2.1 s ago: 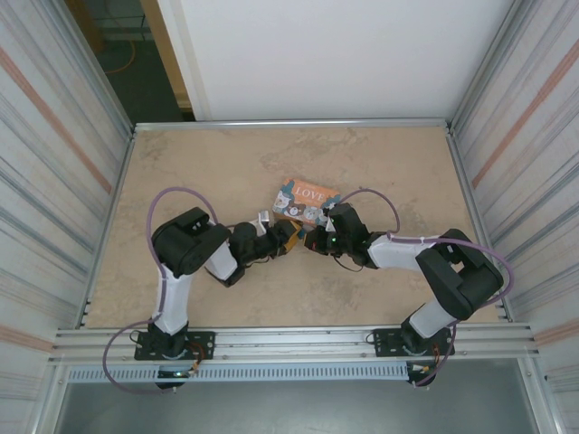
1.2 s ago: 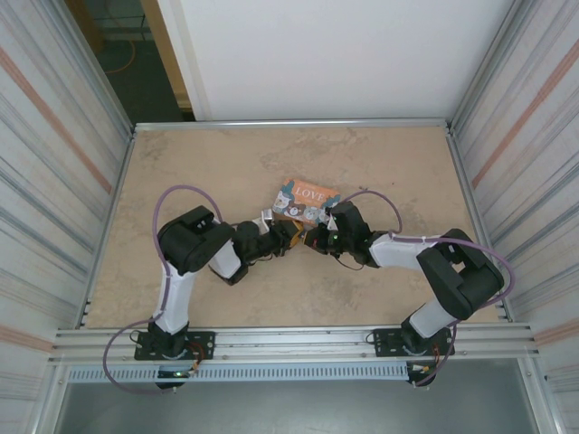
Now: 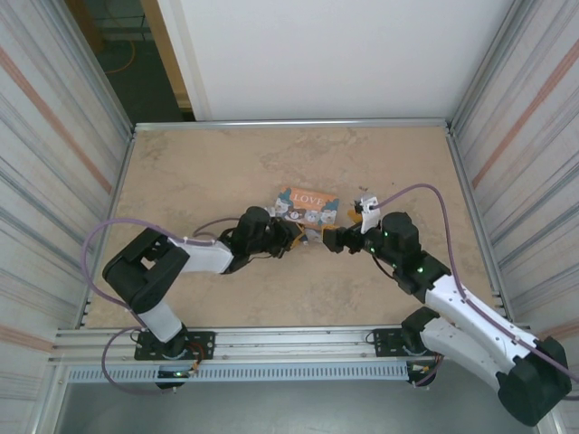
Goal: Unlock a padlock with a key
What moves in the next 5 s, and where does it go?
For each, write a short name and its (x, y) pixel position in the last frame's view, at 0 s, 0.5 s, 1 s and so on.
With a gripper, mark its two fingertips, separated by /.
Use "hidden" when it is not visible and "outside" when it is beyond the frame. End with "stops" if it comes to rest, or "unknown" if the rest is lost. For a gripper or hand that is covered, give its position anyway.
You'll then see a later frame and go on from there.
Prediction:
orange LOVE tin box: (307, 210) (308, 212) (309, 213) (309, 214) (309, 214) (309, 214) (309, 215) (308, 215) (307, 216) (307, 218) (310, 221)
robot's left gripper: (304, 234)/(305, 232) (304, 240)/(305, 237) (302, 241)/(304, 238) (302, 241)/(304, 238) (303, 241)/(304, 238) (303, 241)/(304, 239) (302, 241)/(304, 239) (301, 243)/(302, 241) (301, 246)/(302, 243) (300, 253)/(304, 246) (289, 254)/(298, 241)
robot's right gripper: (323, 224)/(347, 212) (316, 252)/(334, 224) (314, 258)/(323, 234) (309, 255)/(313, 243) (305, 251)/(308, 244) (305, 246)/(305, 244) (304, 246)/(304, 245) (302, 248)/(302, 247) (303, 251)/(304, 251) (306, 258)/(307, 258) (314, 260)/(314, 260)

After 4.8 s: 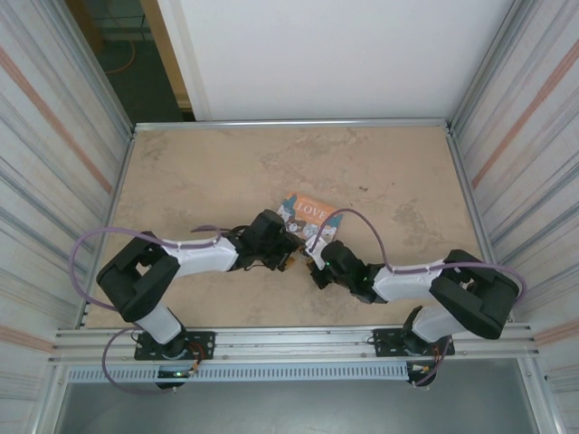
small blue padlock with key: (303, 249) (311, 252) (319, 255) (317, 258) (316, 259) (316, 259) (315, 256) (314, 251) stops
robot's left gripper: (295, 258)/(303, 246) (277, 240)/(287, 228) (249, 228)/(264, 217) (239, 223)/(257, 214) (245, 219)/(265, 213) (269, 219)/(286, 213) (278, 224)/(291, 220) (276, 229)/(288, 224) (274, 235)/(287, 230) (274, 222)/(285, 218) (296, 212)/(298, 212)
robot's right gripper: (309, 259)/(309, 259) (320, 260)/(320, 260) (322, 266)/(322, 265) (322, 265)/(326, 263) (325, 257)/(339, 253) (319, 253)/(341, 248) (317, 247)/(338, 243) (313, 234)/(334, 230) (312, 223)/(333, 219) (320, 230)/(337, 228) (314, 240)/(325, 238)

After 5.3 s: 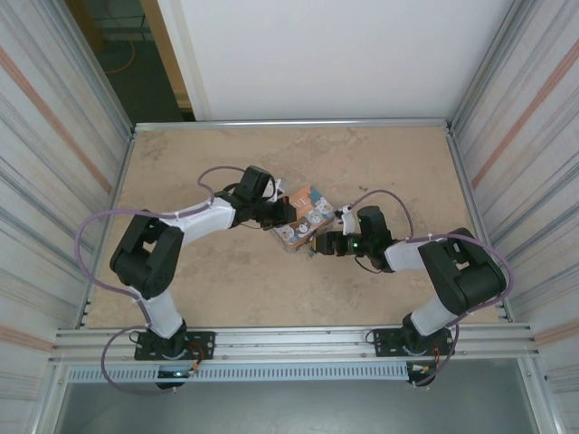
orange LOVE tin box: (302, 219) (302, 219) (302, 219) (302, 219) (299, 219) (297, 220) (293, 220) (287, 216) stops
small blue padlock with key: (314, 249) (314, 249) (314, 249) (313, 249) (313, 246) (314, 242) (319, 235) (328, 234) (336, 242) stops
robot's left gripper: (299, 219)/(299, 218) (299, 219)/(299, 219) (299, 219)/(299, 219) (299, 219)/(299, 219) (298, 222)/(298, 222) (297, 227)/(297, 227) (294, 226)/(295, 226) (283, 218)/(285, 217) (276, 206)/(286, 203) (246, 211)/(263, 211) (211, 211)/(239, 215)
robot's right gripper: (312, 241)/(322, 239) (311, 239)/(319, 238) (310, 238)/(315, 237) (313, 239)/(314, 239) (315, 237)/(315, 237) (317, 231)/(317, 231) (322, 224)/(322, 224) (333, 224)/(333, 224) (340, 233)/(340, 233) stops

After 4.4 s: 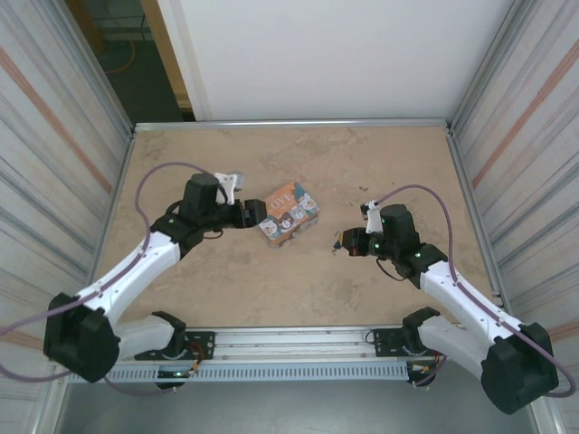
small blue padlock with key: (337, 244) (334, 243) (330, 241) (332, 255) (333, 268) (331, 276) (327, 279) stops
robot's left gripper: (253, 209)/(268, 208) (216, 211)/(241, 213) (196, 206)/(227, 222) (201, 219)/(231, 240) (196, 215)/(228, 234) stops
robot's right gripper: (340, 235)/(341, 235) (337, 233)/(337, 233) (332, 231)/(333, 231) (332, 245)/(333, 245) (332, 258)/(332, 258) (329, 267)/(329, 267) (325, 268)/(325, 268) (321, 270)/(322, 270) (320, 270)/(321, 270) (318, 268)/(323, 268) (315, 267)/(329, 265)

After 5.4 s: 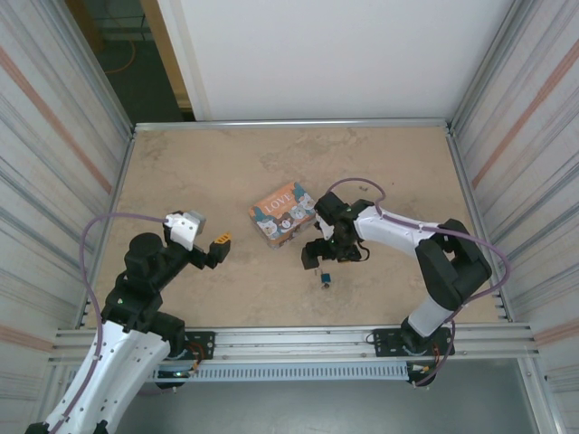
robot's left gripper: (196, 215)/(227, 233) (196, 215)/(227, 233) (195, 215)/(226, 232) (196, 215)/(227, 232) (197, 215)/(228, 232) (199, 216)/(229, 233) (198, 216)/(228, 233) (196, 216)/(227, 232) (191, 217)/(223, 232) (176, 219)/(210, 220) (161, 217)/(194, 211)
robot's right gripper: (309, 265)/(337, 260) (316, 253)/(346, 247) (337, 235)/(369, 232) (371, 213)/(404, 215) (397, 212)/(429, 220) (398, 214)/(428, 221) (393, 207)/(422, 212) (387, 204)/(416, 207) (386, 197)/(415, 200) stops

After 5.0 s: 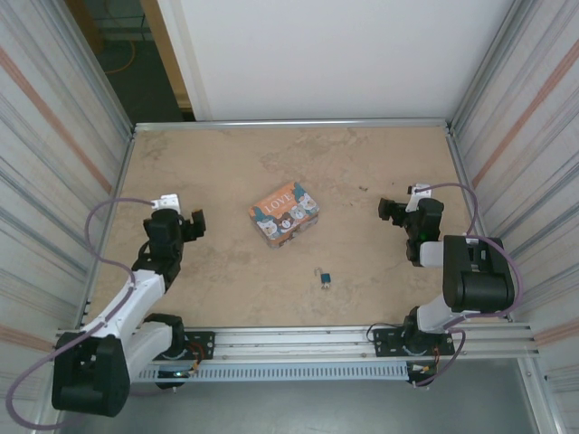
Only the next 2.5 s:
robot's left gripper: (161, 216)/(194, 211) (169, 212)/(201, 209) (173, 202)/(205, 203) (177, 207)/(208, 208) (173, 197)/(204, 197) (174, 201)/(205, 201)

